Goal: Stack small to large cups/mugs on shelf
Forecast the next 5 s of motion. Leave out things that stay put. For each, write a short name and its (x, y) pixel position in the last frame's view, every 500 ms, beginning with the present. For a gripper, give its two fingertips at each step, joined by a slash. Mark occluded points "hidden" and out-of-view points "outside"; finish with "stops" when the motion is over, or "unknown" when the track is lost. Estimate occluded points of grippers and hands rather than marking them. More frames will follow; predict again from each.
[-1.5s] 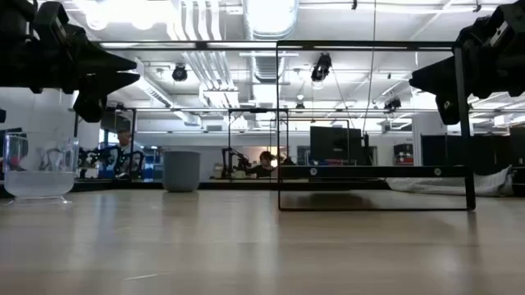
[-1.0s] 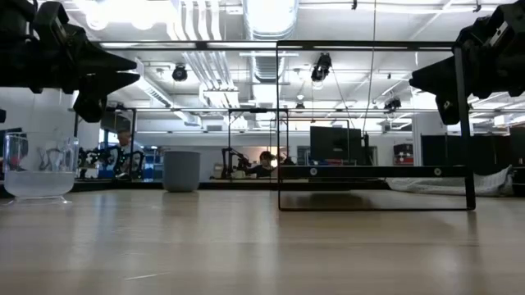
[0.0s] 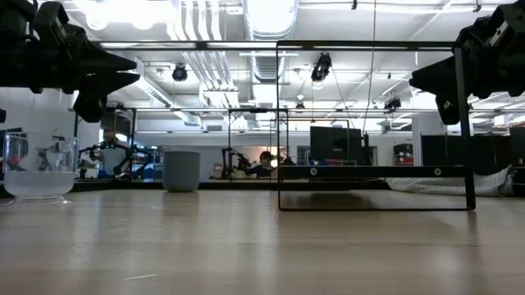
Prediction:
robot's left gripper: (138, 85)/(136, 77) (138, 85)/(136, 77) (140, 87)/(138, 79) (136, 18)/(133, 9) outside outside (117, 7)/outside (90, 54)/(87, 47) (70, 92)/(67, 87) (59, 118)/(57, 115) (49, 140)/(47, 138)
robot's right gripper: (413, 78)/(411, 82) (413, 77)/(411, 82) (411, 77)/(410, 83) outside outside outside outside outside outside outside outside

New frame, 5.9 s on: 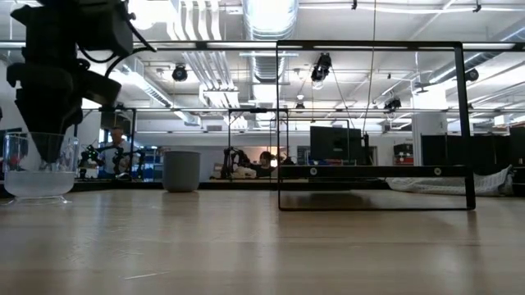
clear glass mug: (40, 167) (57, 156) (112, 109) (178, 53) (249, 23) (277, 62) (296, 96) (309, 108) (311, 108) (311, 117) (311, 127)
robot's left gripper: (53, 161)/(51, 160) (58, 161)/(58, 161) (102, 125)/(102, 125) (182, 51)/(182, 51) (247, 29)/(247, 29) (274, 63)/(274, 63) (296, 101)/(296, 101) (303, 108)/(303, 108) (303, 108)/(303, 108) (301, 114)/(301, 114) (301, 128)/(301, 128)
robot's right gripper: outside outside outside outside outside outside outside (349, 60)/(351, 63) (343, 91)/(346, 94) (338, 108)/(341, 111) (333, 115)/(336, 118)

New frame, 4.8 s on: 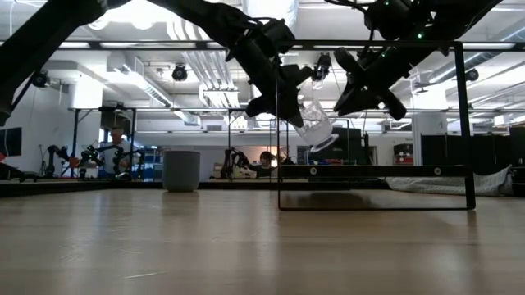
clear glass mug: (312, 125) (310, 130) (309, 134) (309, 135) (308, 138) (309, 142) stops
robot's left gripper: (301, 125)/(301, 125) (300, 129)/(300, 129) (298, 130)/(298, 130) (296, 131)/(296, 131) (293, 139)/(293, 139) (296, 139)/(296, 139) (296, 140)/(296, 140) (298, 138)/(298, 138) (294, 144)/(294, 144) stops
robot's right gripper: (334, 112)/(337, 114) (330, 129)/(334, 132) (326, 131)/(329, 133) (329, 134)/(332, 137) (330, 135)/(333, 137) (330, 135)/(333, 137) (330, 135)/(333, 137) (331, 138)/(334, 140) (330, 144)/(333, 146) (328, 149)/(331, 152) (328, 149)/(331, 152)

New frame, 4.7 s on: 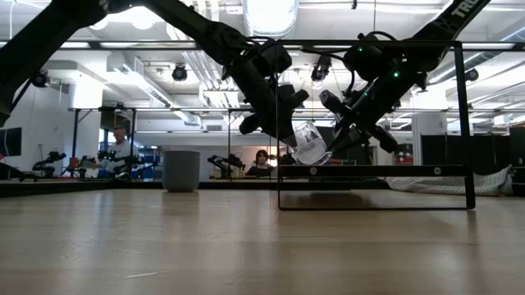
robot's left gripper: (294, 146)/(294, 146) (293, 147)/(293, 147) (304, 137)/(304, 137) (305, 134)/(305, 134) (304, 134)/(304, 134) (305, 130)/(306, 130) (301, 136)/(302, 135) (298, 137)/(300, 137) (300, 139)/(301, 139) (300, 139)/(301, 138) (298, 136)/(303, 134)
robot's right gripper: (328, 149)/(331, 151) (329, 150)/(332, 152) (329, 152)/(332, 154) (329, 156)/(332, 158) (332, 158)/(335, 160) (336, 162)/(340, 163) (336, 157)/(339, 159) (334, 142)/(337, 144) (333, 139)/(336, 141) (332, 139)/(335, 141) (332, 132)/(334, 134)

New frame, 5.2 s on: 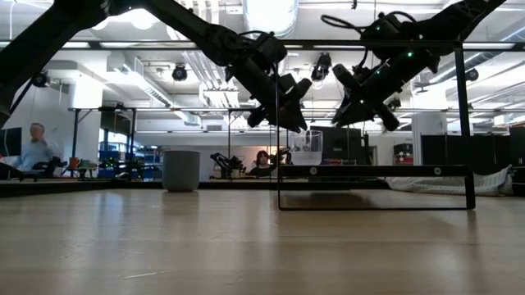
gray cup: (181, 171) (181, 171) (181, 171) (181, 171) (181, 171) (181, 171) (181, 171) (181, 171) (186, 166) (193, 158) (205, 147)
robot's left gripper: (301, 130)/(306, 127) (285, 93)/(289, 90) (214, 94)/(218, 92) (194, 139)/(197, 139) (188, 142)/(193, 142) (190, 143)/(193, 143) (187, 147)/(191, 146) (190, 152)/(193, 151) (188, 163)/(189, 163) (196, 155)/(196, 155) (213, 138)/(213, 138)
robot's right gripper: (333, 122)/(335, 124) (341, 75)/(342, 79) (355, 63)/(356, 68) stops

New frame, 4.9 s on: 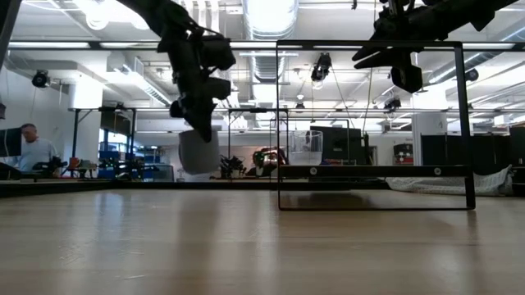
gray cup: (199, 152) (225, 126) (251, 98) (274, 91) (293, 110) (313, 124) (317, 125) (316, 131) (315, 134) (316, 135) (319, 135)
robot's left gripper: (209, 141)/(209, 141) (230, 117)/(230, 117) (251, 84)/(251, 84) (276, 68)/(276, 68) (294, 89)/(294, 89) (314, 109)/(314, 109) (313, 112)/(313, 111) (312, 118)/(312, 118) (312, 120)/(312, 120) (314, 122)/(314, 122) (317, 121)/(317, 121)
robot's right gripper: (353, 62)/(354, 66) (353, 62)/(354, 66) (353, 62)/(354, 66) (353, 61)/(354, 66) (353, 61)/(354, 66) (354, 59)/(355, 64) (357, 65)/(359, 70) (358, 68)/(359, 72) (357, 73)/(359, 78) (359, 86)/(361, 91) (356, 83)/(358, 87)

